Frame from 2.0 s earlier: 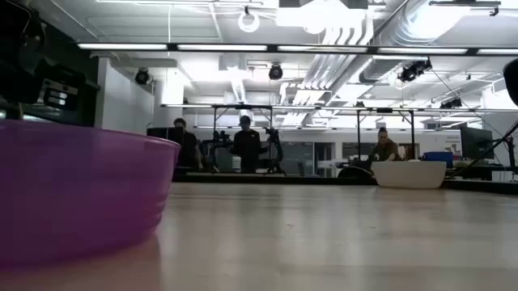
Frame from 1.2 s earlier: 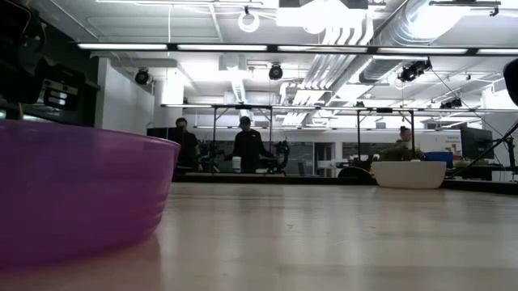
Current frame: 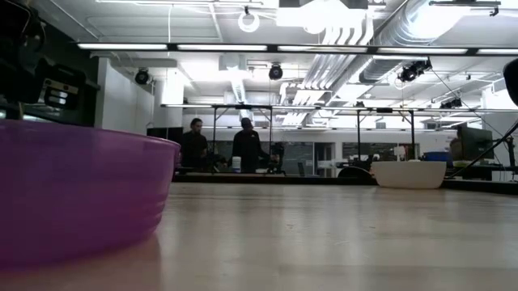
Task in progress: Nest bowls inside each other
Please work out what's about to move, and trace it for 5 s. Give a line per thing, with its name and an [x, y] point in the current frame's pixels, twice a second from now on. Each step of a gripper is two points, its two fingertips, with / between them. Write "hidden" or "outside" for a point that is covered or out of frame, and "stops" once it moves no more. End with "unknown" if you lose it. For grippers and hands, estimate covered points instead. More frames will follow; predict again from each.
robot's left gripper: [29, 58]/[13, 52] [52, 11]/[37, 4] [82, 13]/[72, 6] outside outside [203, 0]/outside [205, 3]/outside [205, 5]/outside [196, 20]/[194, 15] [148, 12]/[144, 4] [52, 11]/[41, 0]
robot's right gripper: outside outside outside outside outside outside outside outside outside outside/[438, 8] outside

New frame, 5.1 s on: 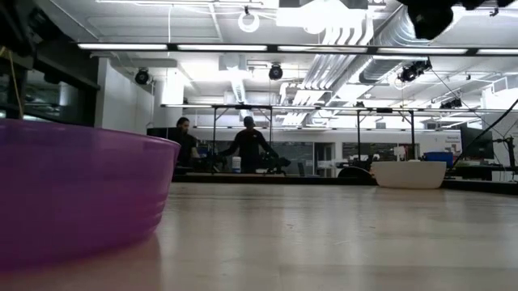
robot's left gripper: [38, 22]/[28, 13] outside outside outside outside outside outside outside outside outside outside

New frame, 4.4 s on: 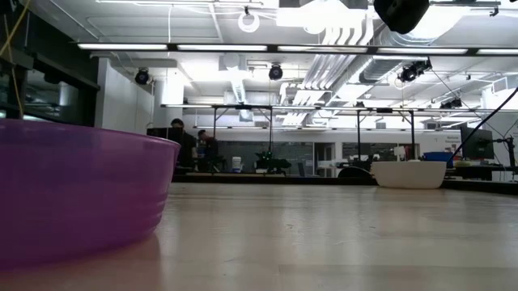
small blue bowl: hidden hidden hidden [72, 124] [166, 97] [202, 91] [219, 84] [234, 74] [249, 65] [254, 64] [254, 63]
robot's left gripper: outside outside outside [90, 96]/[90, 96] [173, 87]/[173, 87] [198, 82]/[198, 82] [216, 78]/[216, 78] [240, 67]/[240, 67] [243, 65]/[243, 65] stops
robot's right gripper: outside outside outside outside/[340, 15] [326, 2]/[311, 18] [320, 9]/[305, 18] outside [303, 24]/[289, 29] [303, 28]/[290, 33] [302, 38]/[287, 42] [301, 35]/[287, 39]

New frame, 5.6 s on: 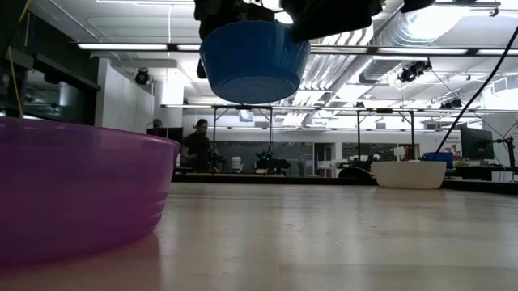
small blue bowl: [254, 62] [265, 60] [276, 68] [306, 99] [340, 118] [359, 118] [369, 121] [383, 126] [400, 139] [408, 155] [413, 167]
robot's left gripper: [246, 64]/[246, 64] [256, 63]/[257, 60] [259, 65]/[259, 57] [258, 70]/[258, 61] [245, 69]/[245, 61] [217, 58]/[216, 50] [183, 82]/[182, 76] [156, 97]/[152, 93] [155, 97]/[152, 93] [158, 96]/[156, 92] [162, 95]/[160, 90]
robot's right gripper: [294, 35]/[294, 36] [298, 36]/[298, 36] [309, 38]/[309, 38] [326, 78]/[326, 78] [345, 95]/[345, 95] [357, 98]/[357, 98] [359, 106]/[359, 106] [365, 118]/[366, 118] [384, 129]/[384, 129] [391, 145]/[391, 145] [393, 153]/[393, 153]

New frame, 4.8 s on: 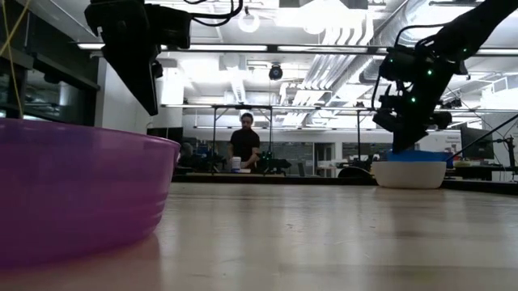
robot's left gripper: [161, 95]/[159, 90] [162, 95]/[160, 90] [160, 94]/[158, 89] [160, 94]/[158, 88] [158, 94]/[156, 88] [151, 91]/[150, 84] [125, 54]/[111, 39] [83, 4]/outside outside outside outside
robot's right gripper: [395, 152]/[395, 152] [393, 159]/[393, 159] [387, 162]/[388, 162] [385, 159]/[389, 158] [378, 123]/[381, 125] [366, 86]/[366, 90] [363, 68]/[361, 73] [364, 54]/[362, 60] [371, 45]/[367, 52] stops

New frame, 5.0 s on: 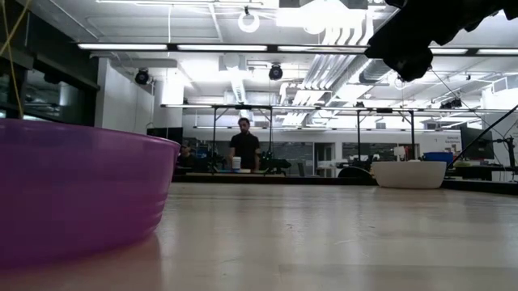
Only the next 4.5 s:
robot's right gripper: [370, 43]/[367, 51] [368, 39]/[365, 47] [374, 34]/[370, 43] stops

